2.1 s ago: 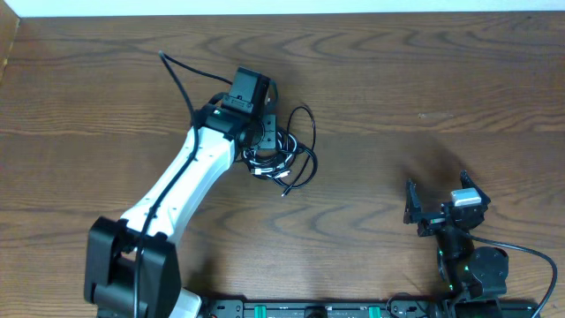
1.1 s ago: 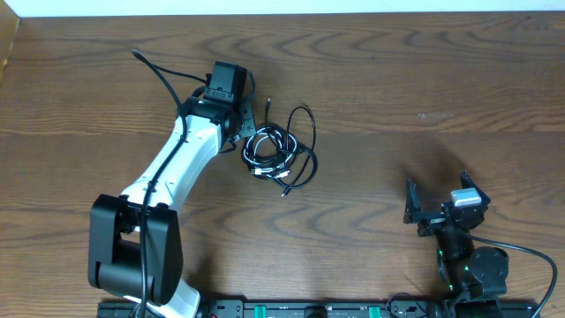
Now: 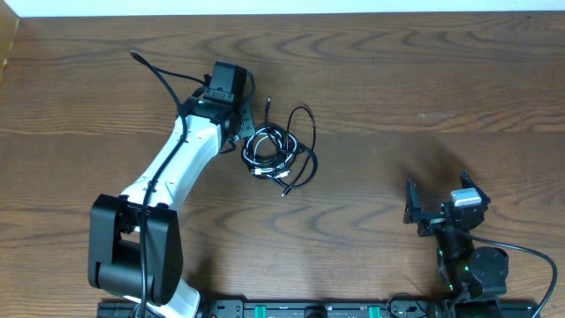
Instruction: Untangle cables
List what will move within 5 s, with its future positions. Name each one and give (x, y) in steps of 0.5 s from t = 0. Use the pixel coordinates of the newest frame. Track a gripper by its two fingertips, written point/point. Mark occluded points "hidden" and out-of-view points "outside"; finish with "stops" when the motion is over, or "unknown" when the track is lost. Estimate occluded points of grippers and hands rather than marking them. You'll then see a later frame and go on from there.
robot's right gripper: (408, 182)/(457, 174) (408, 182)/(457, 174) (408, 182)/(457, 174) (408, 182)/(457, 174) (408, 182)/(457, 174) (408, 182)/(457, 174) (408, 182)/(457, 174) (408, 182)/(457, 174) (408, 182)/(457, 174) (396, 185)/(445, 167) (397, 151)/(445, 129)

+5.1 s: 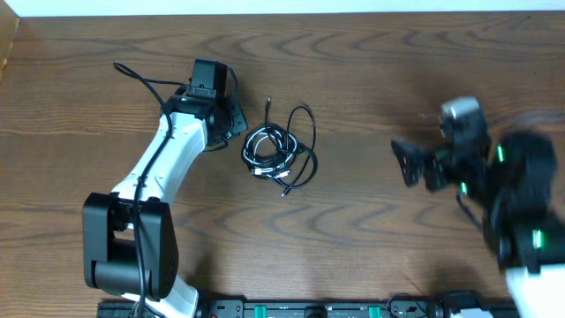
black cable: (282, 152) (282, 152) (282, 152) (282, 151) (279, 150) (278, 150) (277, 148) (279, 147) (280, 145) (282, 143) (279, 138)
robot's left gripper: (233, 126)/(234, 126) (233, 129)/(235, 128) (236, 130)/(238, 129) (236, 130)/(238, 129) (236, 130)/(238, 129) (236, 130)/(238, 129) (236, 130)/(238, 129) (236, 130)/(238, 129) (256, 127)/(260, 125) (267, 130)/(271, 128) (265, 133)/(274, 127)
robot's right gripper: (392, 141)/(438, 121) (357, 102)/(363, 99) (304, 130)/(312, 131) (290, 147)/(300, 155) (287, 147)/(294, 154) (288, 147)/(295, 154) (288, 142)/(295, 150) (288, 148)/(288, 148) (285, 145)/(285, 145) (294, 137)/(294, 137) (286, 131)/(286, 131)

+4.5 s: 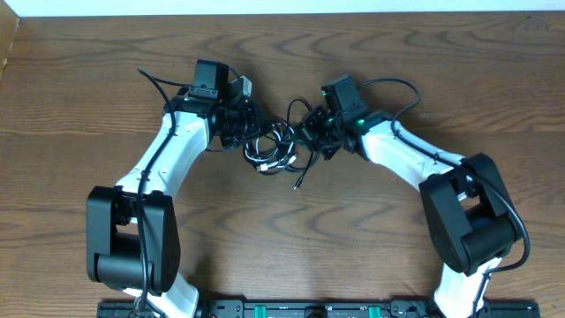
black cable: (282, 143) (279, 138) (276, 132) (273, 133) (269, 137) (264, 139) (264, 134) stops
white cable: (270, 148) (269, 145) (268, 142) (265, 142) (262, 144) (256, 147) (257, 143) stops
robot's left gripper: (267, 130)/(271, 128) (265, 133)/(274, 127) (265, 134)/(274, 127) (258, 132)/(264, 127) (248, 132)/(249, 131) (245, 131)/(246, 131) (241, 131)/(242, 130) stops
robot's right gripper: (294, 137)/(294, 137) (286, 131)/(286, 131) (278, 126)/(278, 126) (272, 130)/(272, 130) (273, 139)/(273, 139) (274, 144)/(274, 144) (277, 143)/(284, 145) (277, 119)/(288, 125) (277, 117)/(285, 125) (278, 124)/(285, 133) (280, 128)/(280, 128)

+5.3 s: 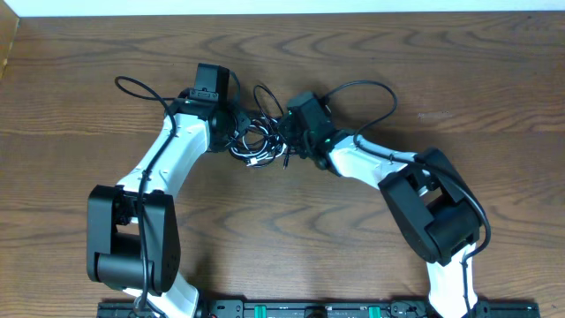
black cable: (262, 133) (264, 135) (266, 137) (268, 136) (267, 135) (268, 134) (273, 136) (278, 127) (281, 117) (274, 114) (256, 124)
white cable: (258, 142) (257, 144) (257, 147) (264, 148) (264, 147) (266, 144) (270, 143) (274, 133) (279, 125) (269, 123) (254, 128)
robot's left gripper: (240, 130)/(242, 129) (245, 131)/(247, 129) (249, 133)/(253, 130) (247, 133)/(250, 130) (241, 133)/(246, 129) (226, 134)/(242, 127) (253, 132)/(265, 133) (266, 131)/(273, 133) (272, 122)/(273, 123) (266, 120)/(267, 120) (239, 132)/(240, 131)
robot's right gripper: (280, 127)/(280, 127) (275, 114)/(275, 114) (264, 132)/(264, 132) (261, 140)/(261, 140) (263, 138)/(263, 138) (269, 150)/(269, 150) (273, 146)/(273, 146) (281, 127)/(281, 127) (277, 117)/(277, 117) stops

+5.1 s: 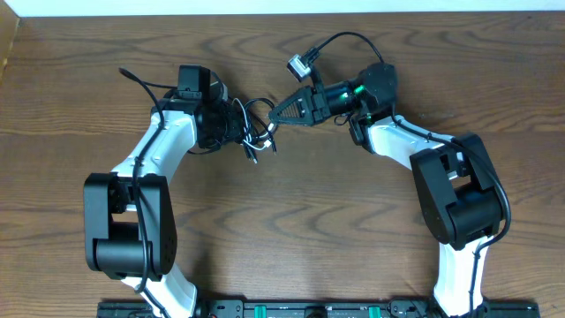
black cable: (252, 126) (256, 128) (260, 127) (264, 127) (267, 128) (272, 129) (279, 130) (279, 133) (275, 139) (272, 138) (271, 138)
white cable: (252, 129) (253, 129) (256, 129) (260, 130) (264, 131) (267, 131) (274, 131) (275, 133) (269, 139) (264, 138) (263, 139)
robot's left gripper: (238, 132)/(240, 131) (247, 131)/(249, 130) (254, 131)/(255, 130) (256, 131)/(258, 130) (262, 131)/(263, 130) (261, 132)/(262, 131) (263, 133)/(265, 133) (264, 134)/(265, 134) (252, 134)/(261, 130) stops
robot's right gripper: (273, 118)/(272, 119) (257, 134)/(258, 136) (263, 132)/(265, 134) (270, 130)/(273, 132) (270, 128)/(270, 128) (276, 134)/(276, 134) (297, 147)/(297, 147) (309, 154)/(309, 154) (293, 158)/(293, 158) (275, 153)/(275, 153) (272, 149)/(272, 149)

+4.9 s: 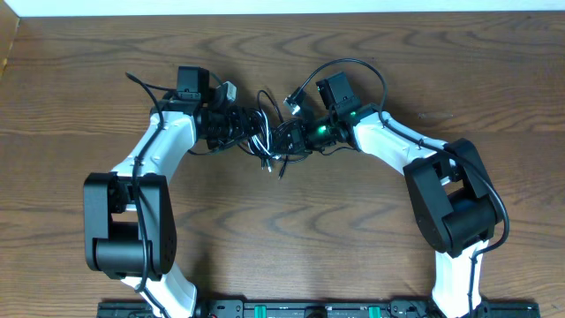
black cable: (270, 138) (274, 140) (278, 141) (272, 141) (251, 140) (247, 140) (247, 138) (251, 140) (275, 145) (301, 149) (314, 145)
white cable: (262, 139) (266, 140) (272, 141) (265, 142) (243, 142) (239, 144) (240, 144) (243, 145) (263, 146) (286, 149) (300, 144)
robot's left gripper: (248, 135)/(262, 129) (258, 134)/(270, 130) (271, 133)/(276, 131) (262, 134)/(263, 134) (240, 137)/(241, 136) (240, 137)/(241, 136) (240, 137)/(241, 136) (240, 137)/(241, 136) (249, 139)/(250, 138) (248, 138)/(249, 137) (240, 142)/(250, 134)
robot's right gripper: (272, 149)/(272, 149) (271, 150)/(271, 150) (271, 151)/(271, 151) (266, 150)/(273, 150) (264, 145)/(271, 148) (252, 154)/(258, 158) (247, 138)/(253, 142) (254, 146)/(254, 146) (293, 158)/(293, 158) (324, 167)/(324, 167) (343, 156)/(344, 156)

